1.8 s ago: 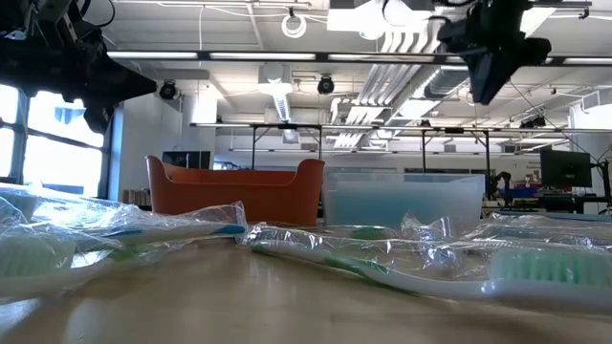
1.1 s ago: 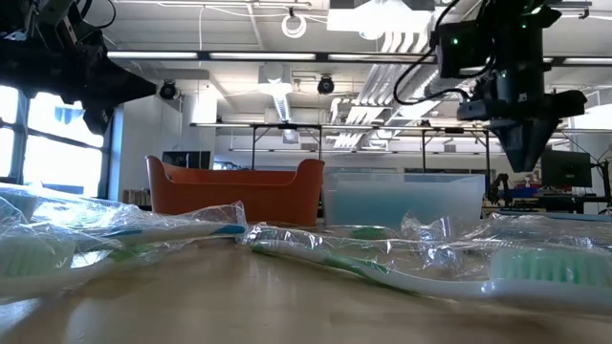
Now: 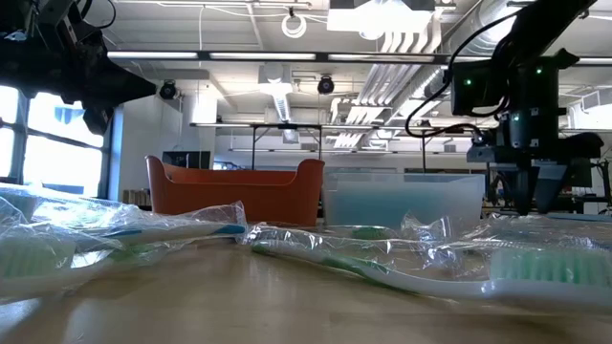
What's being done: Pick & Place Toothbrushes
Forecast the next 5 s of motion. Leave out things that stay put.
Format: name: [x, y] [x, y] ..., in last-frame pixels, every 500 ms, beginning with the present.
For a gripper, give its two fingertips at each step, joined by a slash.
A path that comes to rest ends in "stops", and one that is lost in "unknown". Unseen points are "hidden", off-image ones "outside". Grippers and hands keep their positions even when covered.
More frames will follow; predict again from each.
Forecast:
red toothbrush in clear wrapper: hidden hidden hidden hidden [558, 216] [539, 167] [477, 122] [392, 89] [339, 85] [330, 91] [328, 89]
robot's left gripper: [156, 91]/[156, 90] [156, 91]/[156, 90] [156, 91]/[156, 90] [156, 91]/[156, 90] [156, 91]/[156, 90] [158, 81]/[158, 80] [160, 57]/[160, 56] [164, 67]/[164, 66] [176, 67]/[176, 66] [186, 69]/[186, 68] [209, 83]/[209, 82]
robot's right gripper: [525, 213]/[543, 211] [528, 224]/[546, 222] [528, 230]/[545, 228] [531, 229]/[534, 229] [521, 219]/[522, 219] [488, 163]/[489, 164] [412, 80]/[413, 81] [361, 53]/[362, 54] [325, 54]/[325, 55] [318, 54]/[318, 56] [318, 53]/[318, 54]

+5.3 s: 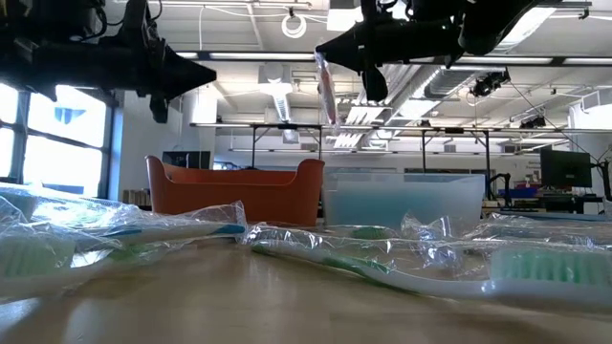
robot's left gripper: [219, 76]/[219, 76] [228, 75]/[228, 74] [248, 89]/[248, 88] [262, 87]/[262, 87] [277, 76]/[278, 74] [305, 86]/[308, 73] [311, 83]/[314, 71] [312, 84]/[316, 71] [331, 78]/[334, 64] [332, 83]/[334, 71] [333, 78]/[333, 76]

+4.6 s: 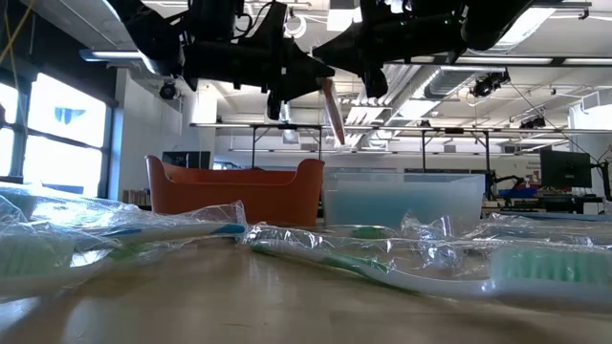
red toothbrush in clear wrapper: [329, 97] [330, 97] [331, 97] [332, 97] [324, 94] [280, 84] [220, 98] [226, 121] [232, 143] [235, 157] hidden
robot's left gripper: [332, 81]/[334, 73] [333, 79]/[333, 77] [332, 81]/[333, 80] [332, 82]/[333, 80] [332, 81]/[333, 79] [283, 63]/[283, 61] [239, 92]/[239, 90] [253, 123]/[254, 122] [248, 146]/[248, 145] [252, 159]/[254, 151] [260, 156]/[263, 145]
robot's right gripper: [315, 55]/[315, 56] [315, 56]/[315, 56] [314, 52]/[316, 60] [323, 24]/[326, 53] [346, 19]/[345, 48] [352, 11]/[348, 42] [349, 19]/[347, 49] [348, 24]/[348, 53] [349, 32]/[350, 60] stops

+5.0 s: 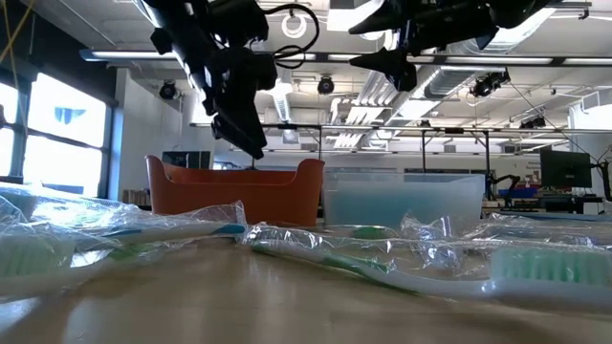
robot's left gripper: [260, 156]/[263, 145] [266, 120]/[267, 118] [270, 107]/[271, 106] [252, 88]/[252, 87] [221, 66]/[221, 65] [219, 69]/[219, 68] [223, 76]/[223, 75] stops
robot's right gripper: [350, 33]/[350, 61] [352, 34]/[353, 62] [354, 38]/[355, 66] [356, 54]/[360, 80] [368, 64]/[376, 87] [396, 92]/[412, 110] [424, 133]/[448, 144] [451, 162]/[478, 167] [456, 182]/[467, 184] [454, 202]/[464, 205] [458, 209]/[458, 209]

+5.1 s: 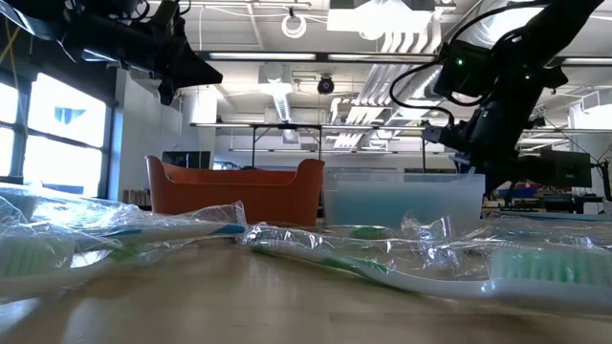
purple toothbrush in clear wrapper: hidden hidden hidden hidden hidden hidden hidden hidden hidden [501, 188] [463, 133]
robot's right gripper: [458, 210]/[459, 210] [470, 227]/[470, 227] [475, 204]/[475, 204] [455, 180]/[455, 180] [473, 193]/[476, 194] [475, 211]/[486, 210] [481, 225]/[489, 224] [484, 227]/[487, 226] [493, 222]/[496, 222] [480, 182]/[483, 183] [451, 119]/[454, 121]

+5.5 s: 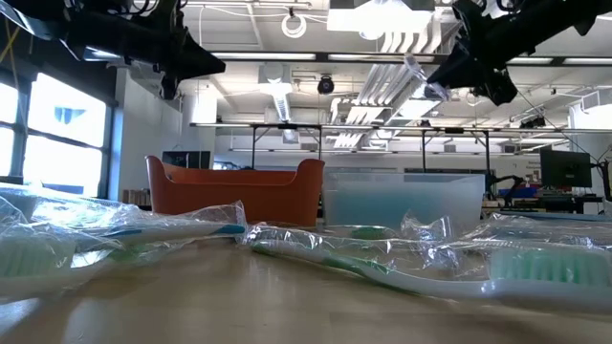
purple toothbrush in clear wrapper: [426, 78] [421, 60] [411, 62] [399, 84] [398, 130] [393, 154] [391, 171] hidden hidden hidden hidden
robot's right gripper: [428, 82]/[429, 86] [421, 63]/[423, 67] [409, 64]/[411, 68] [403, 94]/[404, 97] [408, 144]/[409, 146] [407, 167]/[407, 169] [411, 187]/[411, 188] [407, 182]/[406, 184] [384, 111]/[386, 115] [417, 94]/[417, 95] [447, 76]/[447, 76]

